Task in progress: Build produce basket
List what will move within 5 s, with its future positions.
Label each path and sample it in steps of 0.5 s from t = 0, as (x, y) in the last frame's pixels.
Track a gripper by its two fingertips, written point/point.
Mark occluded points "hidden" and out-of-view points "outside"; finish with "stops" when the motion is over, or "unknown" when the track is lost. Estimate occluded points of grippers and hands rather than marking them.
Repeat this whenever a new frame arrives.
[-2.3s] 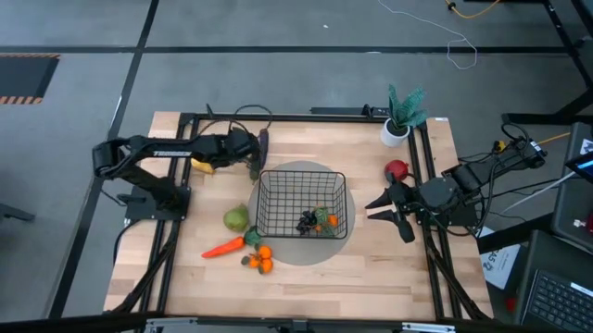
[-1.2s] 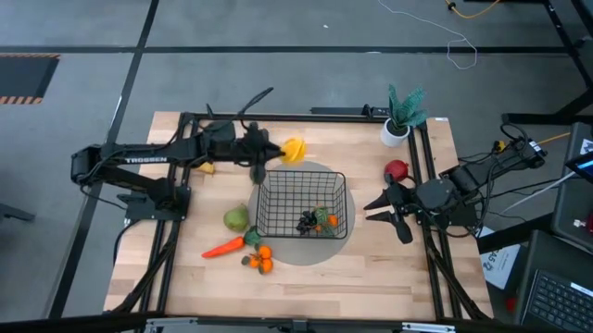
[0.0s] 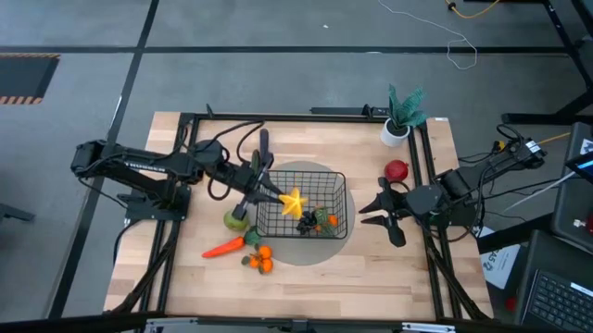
yellow starfruit: (293, 203) (305, 192) (303, 202) (284, 212) stops
robot's left gripper: (286, 197)/(284, 201) (298, 188)/(297, 192) (299, 175)/(299, 183) (297, 175)/(297, 184) (279, 138)/(283, 145) (263, 116)/(269, 120) (258, 121)/(268, 124) (262, 137)/(272, 139) (259, 143)/(269, 145) (259, 143)/(268, 145) (261, 150)/(271, 152)

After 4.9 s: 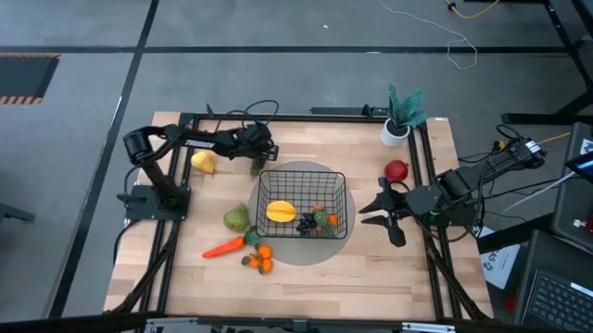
purple eggplant: (263, 149) (264, 147) (269, 136) (273, 124) (286, 144) (296, 163) (298, 179) (303, 196) (303, 196) (297, 197) (291, 198)
green cucumber: (258, 162) (248, 176) stops
robot's left gripper: (259, 149)/(269, 151) (263, 149)/(271, 151) (266, 148)/(267, 148) (274, 130)/(275, 131) (289, 147)/(290, 148) (294, 171)/(295, 173) (295, 187)/(296, 189) (299, 203)/(299, 205) (299, 202)/(299, 204) (299, 192)/(299, 195) (301, 180)/(302, 189)

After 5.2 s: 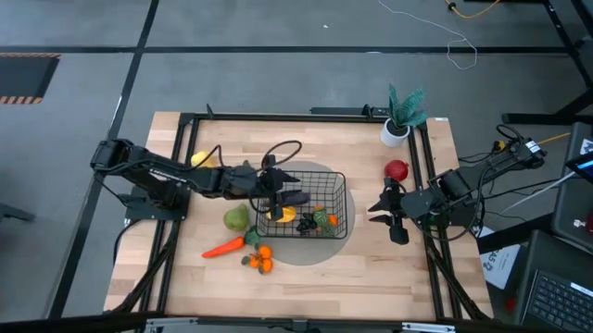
green cucumber: (248, 176) (248, 176) (248, 176) (248, 176) (248, 176) (248, 176) (248, 174) (246, 168) (245, 161) (250, 153) (275, 152)
robot's left gripper: (301, 181)/(303, 189) (300, 176)/(302, 184) (273, 140)/(279, 145) (245, 140)/(252, 143) (239, 138)/(247, 139) (240, 153)/(251, 152) (242, 167)/(252, 165) (243, 170)/(250, 169) (244, 160)/(245, 160) (255, 132)/(256, 132) (293, 137)/(293, 138)

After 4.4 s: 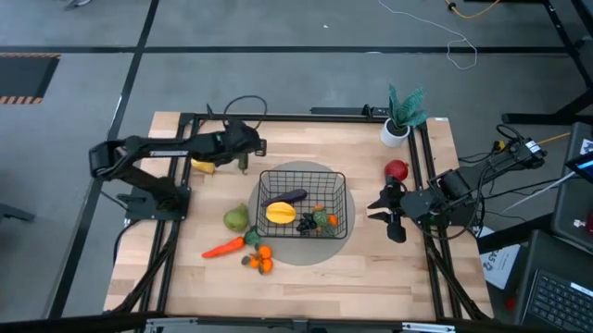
green cucumber: (244, 155) (273, 143) (283, 185) (288, 201) (292, 205) (294, 207) (294, 208) (294, 206) (296, 209) (296, 220) (294, 218)
robot's left gripper: (249, 138)/(251, 138) (287, 127)/(288, 128) (296, 179)/(296, 180) (298, 200)/(298, 202) (306, 207)/(305, 210) (307, 204)/(305, 208) (298, 222)/(295, 225) (306, 207)/(304, 210) (310, 193)/(308, 201) stops
robot's right gripper: (369, 216)/(369, 209) (369, 216)/(369, 209) (369, 216)/(369, 209) (368, 213)/(368, 205) (367, 210)/(368, 202) (367, 210)/(368, 202) (366, 204)/(367, 196) stops

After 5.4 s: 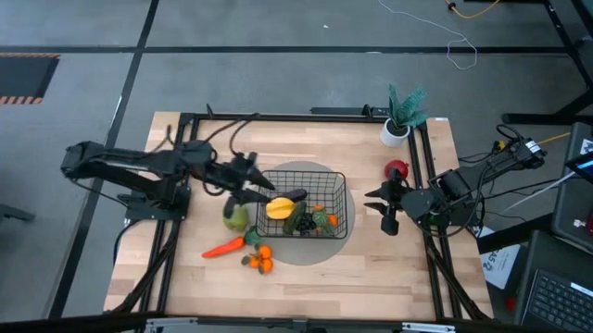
yellow pear: hidden hidden hidden hidden hidden hidden hidden hidden hidden (234, 151) (249, 149)
robot's left gripper: (276, 189)/(272, 199) (226, 168)/(232, 176) (206, 173)/(215, 175) (207, 176)/(216, 176) (207, 179)/(216, 179) (209, 182)/(218, 182) (208, 176)/(217, 175) (211, 176)/(214, 175) (216, 169)/(216, 169) (238, 164)/(238, 164) (253, 160)/(253, 160)

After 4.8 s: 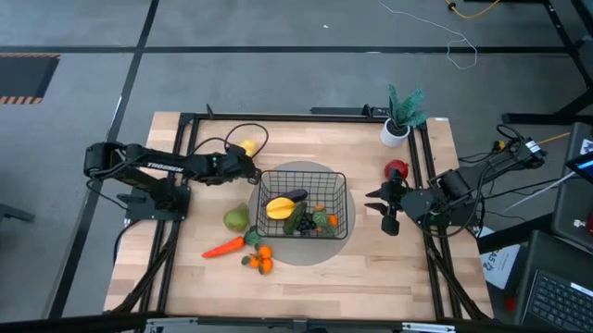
yellow pear: (246, 151) (256, 143) (267, 132) (291, 142) (307, 180) (308, 192) (309, 204) (309, 211) stops
robot's left gripper: (249, 163)/(249, 163) (259, 155)/(259, 155) (266, 143)/(266, 143) (284, 156)/(284, 156) (291, 191)/(291, 191) (290, 215)/(290, 215) stops
robot's right gripper: (366, 204)/(367, 196) (366, 204)/(367, 196) (366, 204)/(367, 196) (366, 204)/(367, 196) (366, 204)/(367, 196) (365, 201)/(367, 193) (365, 200)/(367, 193) (364, 207)/(367, 200) (355, 197)/(358, 191) (346, 193)/(350, 187) (345, 184)/(349, 178)

